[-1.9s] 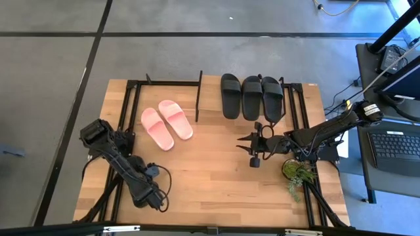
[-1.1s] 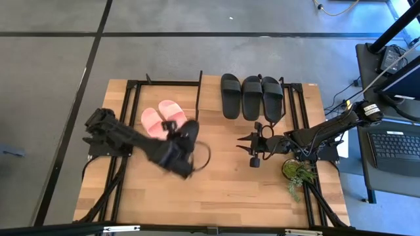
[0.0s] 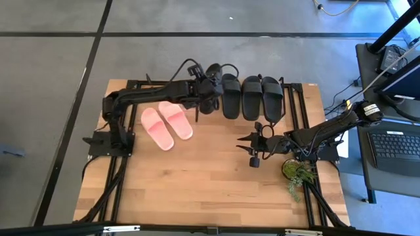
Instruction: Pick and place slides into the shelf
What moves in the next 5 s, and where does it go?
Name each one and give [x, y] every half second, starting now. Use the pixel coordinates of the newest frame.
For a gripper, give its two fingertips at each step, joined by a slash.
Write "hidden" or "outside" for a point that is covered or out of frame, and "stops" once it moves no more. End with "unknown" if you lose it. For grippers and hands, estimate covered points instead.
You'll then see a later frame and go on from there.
robot's left gripper: [208, 78]/[208, 78] [208, 77]/[208, 77] [209, 79]/[209, 79] [208, 80]/[208, 81] [208, 80]/[209, 82] [206, 77]/[207, 80] [206, 77]/[208, 82] [205, 76]/[208, 83] [201, 75]/[205, 81] [203, 78]/[206, 84] [206, 83]/[209, 90]

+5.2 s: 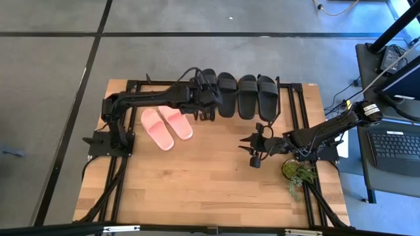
robot's left gripper: [207, 91]/[209, 99] [207, 108]/[207, 116] [205, 107]/[205, 114] [205, 109]/[205, 114] [205, 110]/[205, 113] [205, 111]/[205, 112] [204, 112]/[204, 112] [204, 112]/[204, 112] [205, 114]/[205, 114] stops

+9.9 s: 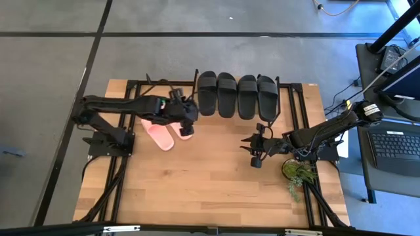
pink slide sandal: [157, 129] [157, 129] [157, 129] [157, 129] [157, 129] [157, 129] [157, 129] [160, 133] [173, 148] [190, 153] [207, 143]
robot's left gripper: [191, 105]/[194, 115] [173, 115]/[176, 124] [168, 116]/[172, 124] [168, 117]/[172, 125] [158, 117]/[163, 125] [155, 120]/[160, 127] [149, 119]/[153, 126] [149, 124]/[149, 124] [158, 135]/[158, 135] [194, 143]/[194, 143] [207, 128]/[207, 128]

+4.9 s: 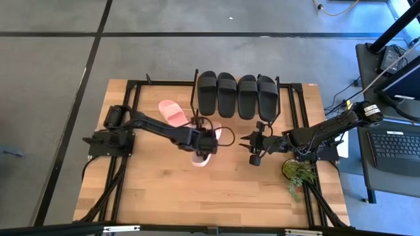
pink slide sandal: [207, 144] [207, 140] [206, 136] [206, 135] [206, 134] [206, 134] [207, 128] [209, 117] [209, 115] [210, 113] [211, 111]
robot's left gripper: [206, 132]/[206, 132] [206, 123]/[206, 124] [205, 122]/[206, 127] [209, 127]/[210, 134] [205, 146]/[204, 154] [202, 167]/[200, 174] [206, 145]/[206, 152] [207, 128]/[209, 134] [199, 143]/[199, 149] [201, 134]/[201, 140] [204, 129]/[205, 136]

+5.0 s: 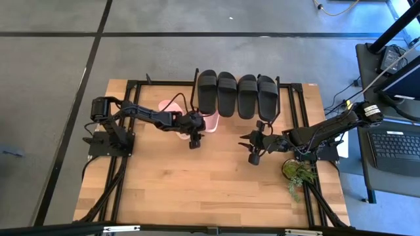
pink slide sandal: [175, 119] [175, 119] [175, 119] [175, 119] [175, 119] [175, 119] [176, 123] [183, 136] [204, 154] [212, 149] [220, 143]
robot's left gripper: [204, 129]/[205, 136] [201, 134]/[201, 140] [183, 114]/[186, 121] [176, 109]/[179, 114] [171, 108]/[175, 114] [171, 108]/[175, 114] [173, 111]/[175, 113] [177, 129]/[178, 129] [210, 144]/[210, 144] [226, 135]/[226, 135] [228, 128]/[228, 129]
robot's right gripper: [239, 143]/[240, 138] [239, 143]/[240, 138] [240, 141]/[241, 137] [240, 141]/[241, 137] [239, 141]/[241, 137] [239, 141]/[240, 136] [239, 141]/[241, 137] [243, 144]/[245, 140] [248, 152]/[249, 147] stops

